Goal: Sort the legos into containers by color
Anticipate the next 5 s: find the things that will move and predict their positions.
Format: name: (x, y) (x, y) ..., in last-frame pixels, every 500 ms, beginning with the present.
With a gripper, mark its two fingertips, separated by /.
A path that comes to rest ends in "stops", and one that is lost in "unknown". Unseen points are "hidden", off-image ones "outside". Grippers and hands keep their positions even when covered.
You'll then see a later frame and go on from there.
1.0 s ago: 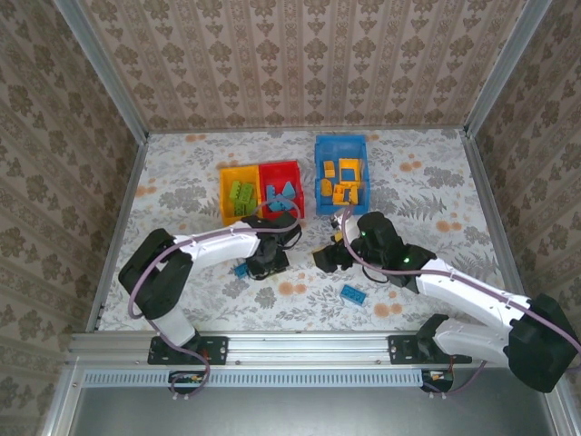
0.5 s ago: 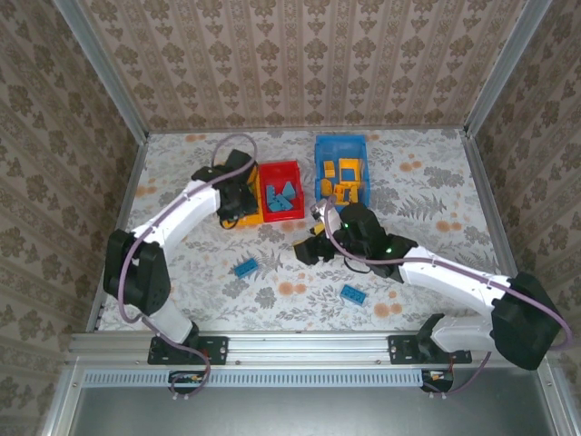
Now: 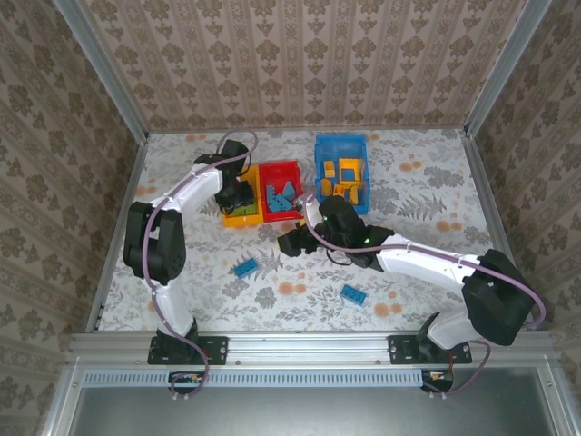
blue lego brick: (246, 268) (246, 268) (246, 268) (245, 267) (242, 263) hidden hidden (281, 182) stops
robot's left gripper: (237, 208)/(246, 205) (234, 210)/(250, 205) (213, 228)/(231, 220) (196, 256)/(214, 247) (194, 262)/(212, 254) (219, 245)/(236, 238) (242, 224)/(259, 220) (243, 223)/(260, 220) (262, 235)/(279, 237) (275, 259)/(290, 268) (276, 259)/(291, 268)
robot's right gripper: (278, 239)/(296, 226) (274, 238)/(292, 225) (255, 283)/(267, 260) (244, 275)/(258, 251) (242, 265)/(246, 257) (266, 225)/(273, 220) (271, 177)/(279, 177) (265, 177)/(282, 176) (298, 210)/(317, 203) (340, 286)/(366, 275) (346, 297)/(373, 284)

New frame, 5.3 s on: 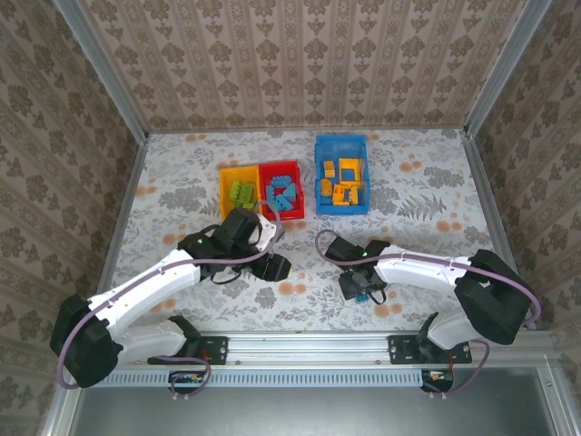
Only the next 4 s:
blue lego brick: (359, 292) (355, 283) hidden hidden (280, 186) stops
robot's left gripper: (273, 261)/(288, 269) (271, 260)/(287, 267) (239, 213)/(257, 212) (235, 207)/(253, 203) (231, 206)/(250, 201) (195, 227)/(223, 213) (158, 243)/(191, 234) (167, 210)/(198, 206) (173, 209)/(204, 207)
robot's right gripper: (351, 290)/(370, 283) (353, 286)/(363, 284) (293, 222)/(302, 219) (275, 189)/(283, 188) (271, 188)/(290, 186) (344, 201)/(380, 199) (415, 222)/(450, 230) (399, 205)/(430, 209) (396, 197)/(428, 201)

